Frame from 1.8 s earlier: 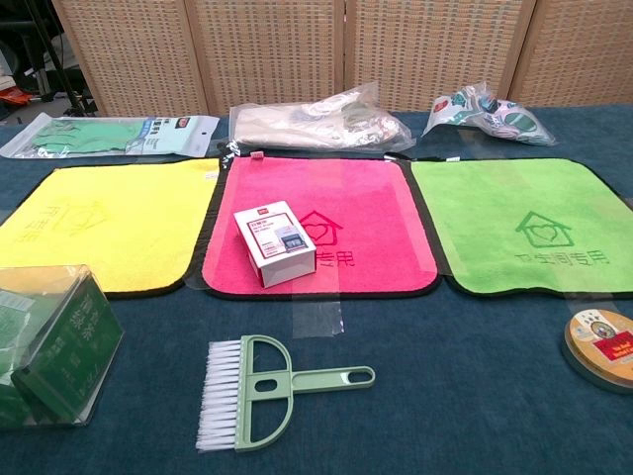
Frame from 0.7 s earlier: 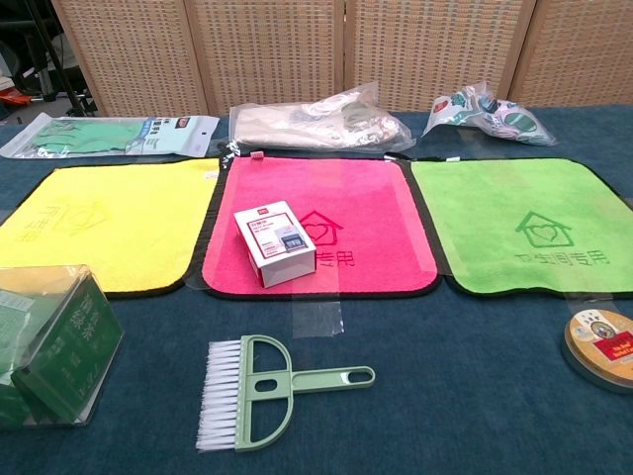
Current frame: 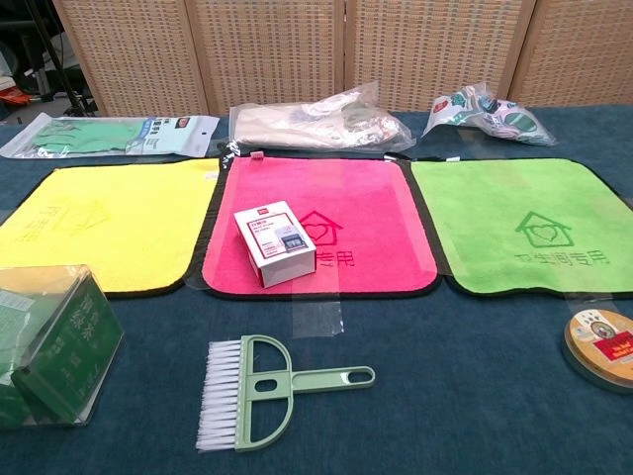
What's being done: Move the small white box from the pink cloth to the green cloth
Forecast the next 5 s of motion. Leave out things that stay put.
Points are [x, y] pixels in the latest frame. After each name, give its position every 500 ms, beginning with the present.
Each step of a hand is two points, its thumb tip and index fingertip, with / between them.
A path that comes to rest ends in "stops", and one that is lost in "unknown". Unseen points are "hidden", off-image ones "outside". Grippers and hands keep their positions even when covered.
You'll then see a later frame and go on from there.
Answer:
small white and red box: [275, 244] [275, 244] [275, 244] [275, 244] [275, 244] [275, 244] [275, 244] [275, 244] [275, 244] [278, 243] [300, 230]
silver robot hand: outside [631, 168]/[587, 96] [565, 166]/[485, 101] [466, 168]/[369, 115] [375, 219]/[284, 178] [329, 243]/[240, 206] [303, 255]/[215, 219] [290, 256]/[206, 228] [284, 257]/[203, 237] [295, 255]/[223, 237] [326, 236]/[258, 220]

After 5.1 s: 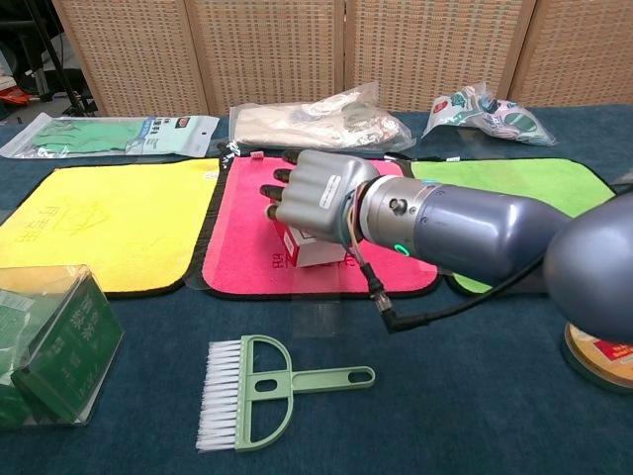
small white and red box: [307, 226] [332, 227] [351, 227] [360, 224] [361, 224] [361, 224] [363, 224] [388, 219] [430, 215] [468, 214] [496, 214]
silver robot hand: [336, 231]/[268, 214] [364, 227]/[297, 209] [394, 216]/[327, 197] [436, 204]/[374, 180] [421, 206]/[355, 182] [384, 224]/[318, 199] [376, 238]/[310, 214] [405, 238]/[340, 214] [447, 228]/[381, 202] [486, 221]/[421, 192] [516, 214]/[452, 183]

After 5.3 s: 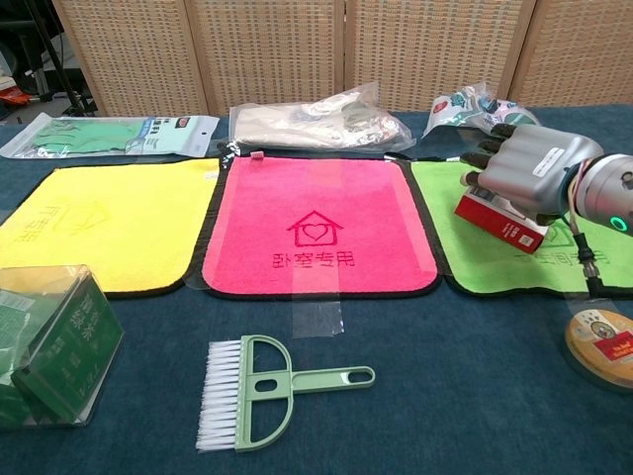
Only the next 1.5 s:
silver robot hand: [525, 211]/[463, 180] [501, 162]/[446, 130] [501, 147]/[434, 106] [631, 134]/[600, 78]

